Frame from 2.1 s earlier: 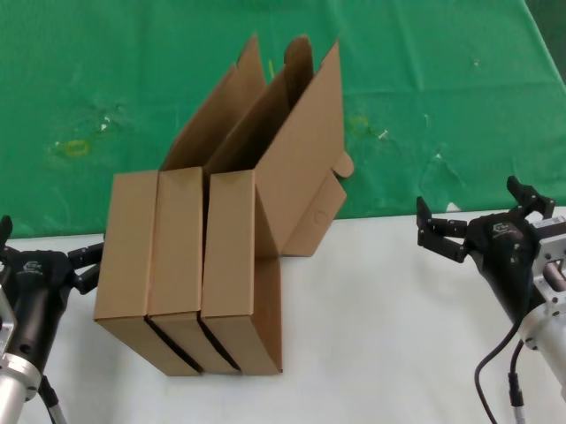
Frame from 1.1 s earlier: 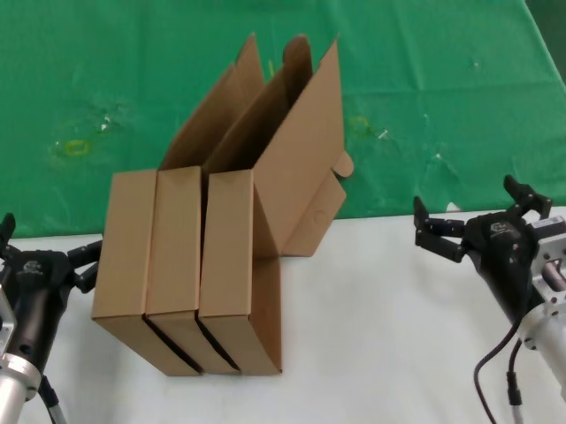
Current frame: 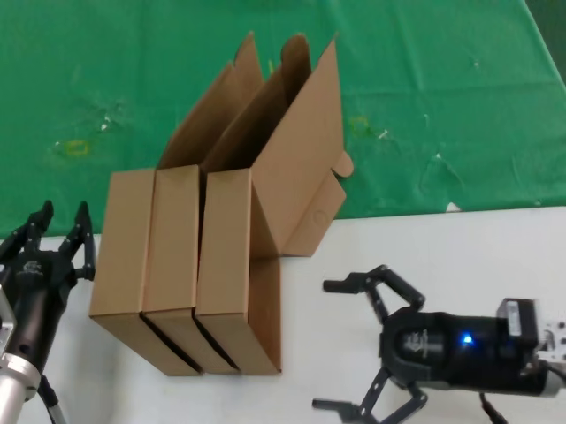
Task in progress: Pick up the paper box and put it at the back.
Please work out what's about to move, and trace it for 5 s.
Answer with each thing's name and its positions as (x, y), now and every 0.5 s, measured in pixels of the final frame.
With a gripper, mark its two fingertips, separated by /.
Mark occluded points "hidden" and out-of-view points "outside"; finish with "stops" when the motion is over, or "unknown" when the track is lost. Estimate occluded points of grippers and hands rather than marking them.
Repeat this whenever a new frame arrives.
open brown cardboard box: (266, 212) (266, 212) (266, 212) (266, 212) (266, 212) (265, 212) (261, 212) (288, 192) (351, 151) (450, 89) (464, 65)
left gripper: (49, 202)/(84, 202) (62, 201)/(72, 201) stops
right gripper: (313, 404)/(325, 285) (271, 414)/(276, 302) (251, 398)/(255, 291) (242, 388)/(247, 293) (235, 375)/(243, 309) (232, 360)/(242, 328) (235, 353)/(242, 339) (268, 324)/(274, 318) (334, 272)/(339, 267) (433, 195)/(437, 189) (473, 152)/(474, 146)

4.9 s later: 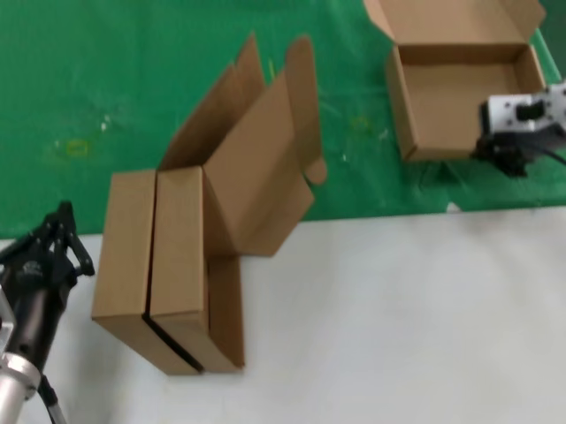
open brown cardboard box: (463, 67) (467, 56) (473, 61) (479, 67) (465, 90) (462, 96) stops
left gripper: (64, 201)/(69, 201) (64, 201)/(69, 201) (64, 201)/(69, 201) (64, 201)/(69, 201) (64, 201)/(69, 201) (58, 201)/(74, 201) (51, 201)/(81, 201) (31, 207)/(96, 206) (13, 212)/(108, 211) (7, 217)/(111, 216) (7, 217)/(111, 216)
right gripper: (472, 155)/(474, 148) (474, 143)/(476, 137) (477, 150)/(478, 144) (479, 157)/(481, 151) (480, 163)/(480, 147) (484, 174)/(482, 132) (488, 186)/(485, 115) (462, 194)/(462, 118) (426, 202)/(434, 123) (365, 211)/(392, 137) (348, 212)/(395, 149)

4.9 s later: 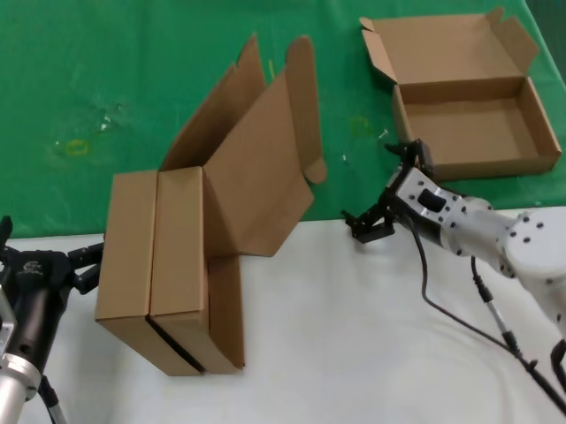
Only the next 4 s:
right gripper: (342, 213)/(386, 147) (373, 209)/(435, 160) (404, 205)/(484, 173) (423, 202)/(514, 181) stops

